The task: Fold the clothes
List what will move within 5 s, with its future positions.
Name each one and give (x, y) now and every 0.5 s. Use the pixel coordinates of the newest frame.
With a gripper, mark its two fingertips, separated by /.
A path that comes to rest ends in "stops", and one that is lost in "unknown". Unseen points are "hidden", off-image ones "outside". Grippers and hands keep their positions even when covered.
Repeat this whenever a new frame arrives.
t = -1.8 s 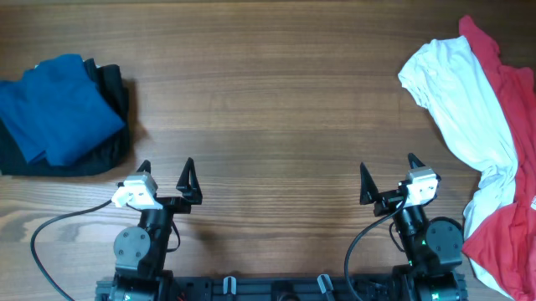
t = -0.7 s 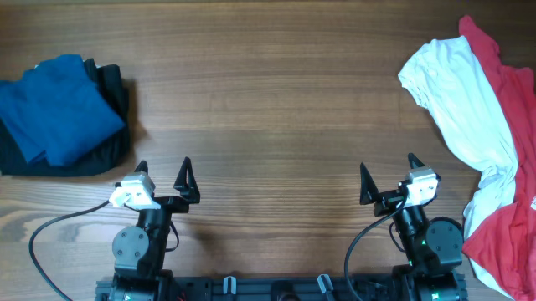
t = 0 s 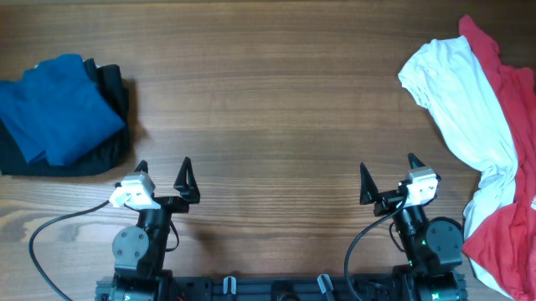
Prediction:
white t-shirt: (477, 138) (477, 138) (477, 138) (477, 138) (477, 138) (477, 138) (466, 140) (391, 148) (338, 150) stops
red t-shirt: (516, 159) (516, 159) (516, 159) (516, 159) (516, 159) (516, 159) (507, 156) (443, 143) (390, 140) stops
robot's left gripper: (143, 165)/(184, 161) (145, 165)/(185, 161) (144, 166)/(185, 160) (149, 162)/(191, 151) (151, 168)/(193, 156) stops
robot's right gripper: (365, 165)/(409, 156) (366, 164)/(407, 158) (378, 149)/(424, 145) (371, 126)/(416, 124) (423, 126)/(463, 138) (435, 132)/(467, 143) (444, 136)/(445, 136) (355, 73)/(355, 73) (344, 108)/(386, 107) (359, 143)/(382, 142) (361, 153)/(362, 153)

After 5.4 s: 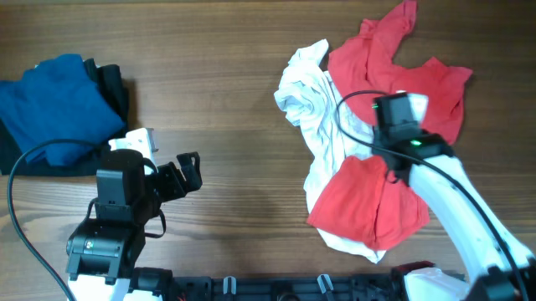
red t-shirt: (390, 137) (415, 136) (420, 137) (420, 137) (424, 140) (447, 145) (454, 146) (457, 146) (463, 147) (468, 147) (469, 148)
robot's left gripper: (154, 168)/(196, 157) (154, 168)/(196, 157) (155, 168)/(196, 158) (155, 168)/(196, 158) (155, 168)/(196, 158) (155, 169)/(197, 159) (155, 170)/(197, 159) (156, 170)/(197, 159) (156, 170)/(197, 159) (156, 170)/(197, 159) (166, 165)/(202, 158)
robot's right gripper: (403, 136)/(403, 136) (513, 163)/(518, 168) (445, 120)/(450, 123) (401, 113)/(408, 116) (406, 114)/(418, 119) (466, 108)/(482, 123) (400, 139)/(422, 152) (392, 177)/(419, 193) (436, 178)/(461, 206) (492, 172)/(508, 205) (438, 126)/(464, 150)

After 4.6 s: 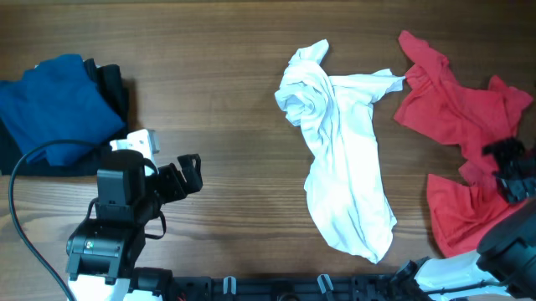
white t-shirt: (339, 148) (339, 148) (339, 148) (329, 147) (312, 145) (295, 143) (263, 139) (241, 136) stops
robot's left gripper: (155, 170)/(197, 159) (174, 166)/(209, 160) (247, 173)/(281, 172) (297, 192)/(325, 194) (322, 198)/(323, 198) (232, 165)/(232, 165) (131, 166)/(159, 137) (166, 215)/(197, 188) (172, 218)/(194, 195) (180, 198)/(180, 198) (159, 187)/(160, 187)
robot's right gripper: (486, 157)/(502, 190) (431, 123)/(460, 144) (420, 130)/(455, 147) (421, 130)/(457, 147) (421, 130)/(458, 148) (421, 130)/(458, 148) (421, 130)/(458, 148) (422, 129)/(459, 147) (422, 129)/(459, 147) (421, 129)/(459, 147) (408, 129)/(444, 143)

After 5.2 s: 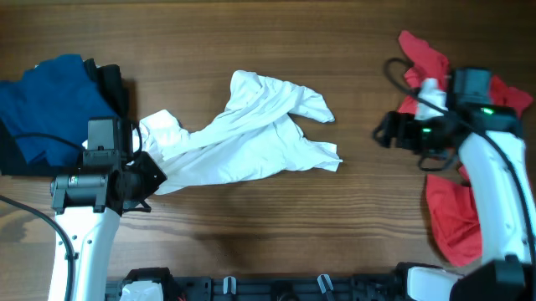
white t-shirt: (240, 140) (240, 140) (238, 140) (240, 134) (227, 133) (214, 132) (214, 132) (208, 130) (202, 141) (214, 144) (252, 146)
robot's left gripper: (147, 182)/(148, 182) (145, 183)/(146, 182) (145, 177)/(146, 176) (127, 122)/(127, 122) (108, 124)/(135, 102) (187, 169)/(216, 151) (235, 185)/(262, 169) (233, 192)/(233, 192) (189, 178)/(189, 178) (187, 181)/(187, 181) (167, 190)/(167, 190)
robot's right gripper: (374, 135)/(409, 143) (317, 158)/(350, 155) (318, 163)/(326, 162) (275, 204)/(279, 202) (257, 218)/(267, 211) (295, 153)/(319, 148) (309, 148)/(334, 145) (309, 142)/(331, 139) (286, 163)/(307, 156) (278, 163)/(285, 161) (348, 128)/(349, 128)

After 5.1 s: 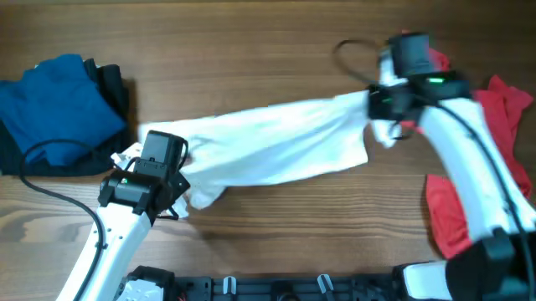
white t-shirt: (260, 146) (263, 153) (258, 154) (258, 154) (270, 153) stops
robot's left gripper: (162, 189)/(162, 189) (155, 180)/(155, 180) stops
robot's right gripper: (379, 106)/(379, 106) (391, 122)/(415, 125) (346, 160)/(370, 162) (343, 172)/(343, 172) (368, 128)/(369, 128) (371, 148)/(392, 154) (347, 159)/(361, 162) (347, 160)/(362, 163) (347, 158)/(360, 162) (347, 159)/(357, 162) (348, 161)/(348, 161)

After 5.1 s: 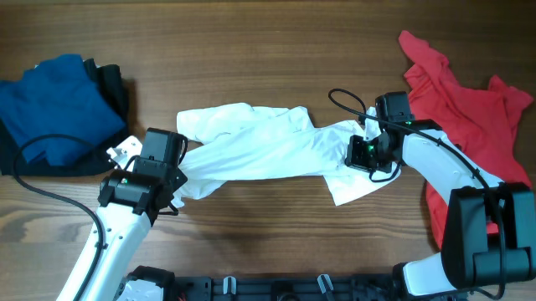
white t-shirt: (273, 151) (275, 151) (257, 157) (247, 159) (247, 160) (247, 160) (248, 160) (248, 160) (251, 158) (267, 153) (285, 149)
robot's left gripper: (155, 181)/(156, 180) (156, 176)/(156, 176) (148, 130)/(148, 130) (152, 141)/(154, 140) (159, 144)/(160, 143) (159, 144)/(161, 143) (159, 144)/(161, 143) (159, 144)/(161, 143) (158, 144)/(161, 143) (158, 143)/(160, 142) (134, 124)/(138, 122)
robot's right gripper: (348, 162)/(348, 162) (374, 128)/(374, 128) (434, 100)/(435, 101) (378, 140)/(389, 141) (305, 188)/(322, 186) (299, 188)/(313, 187) (296, 192)/(307, 191) (295, 193)/(295, 193) (325, 132)/(326, 132) (356, 135)/(356, 135) (423, 96)/(423, 96)

